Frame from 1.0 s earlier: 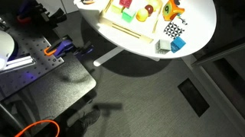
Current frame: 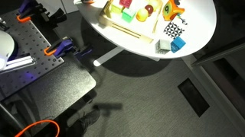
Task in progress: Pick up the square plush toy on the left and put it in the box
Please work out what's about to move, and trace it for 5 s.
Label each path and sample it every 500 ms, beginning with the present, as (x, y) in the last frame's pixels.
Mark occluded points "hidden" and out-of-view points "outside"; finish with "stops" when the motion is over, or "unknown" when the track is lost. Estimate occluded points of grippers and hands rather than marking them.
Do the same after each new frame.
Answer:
black and white patterned plush cube: (87, 0) (87, 0) (87, 0) (87, 0) (87, 0) (87, 0) (87, 0) (87, 0) (87, 0) (88, 0) (94, 0)

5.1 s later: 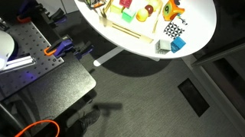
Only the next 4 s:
black and white patterned plush cube: (95, 0) (98, 0) (104, 0) (113, 0) (124, 1) (134, 5) (145, 9) (150, 17) (147, 21)
red block: (126, 2) (127, 3) (128, 3) (129, 4) (139, 6) hidden (133, 3) stops

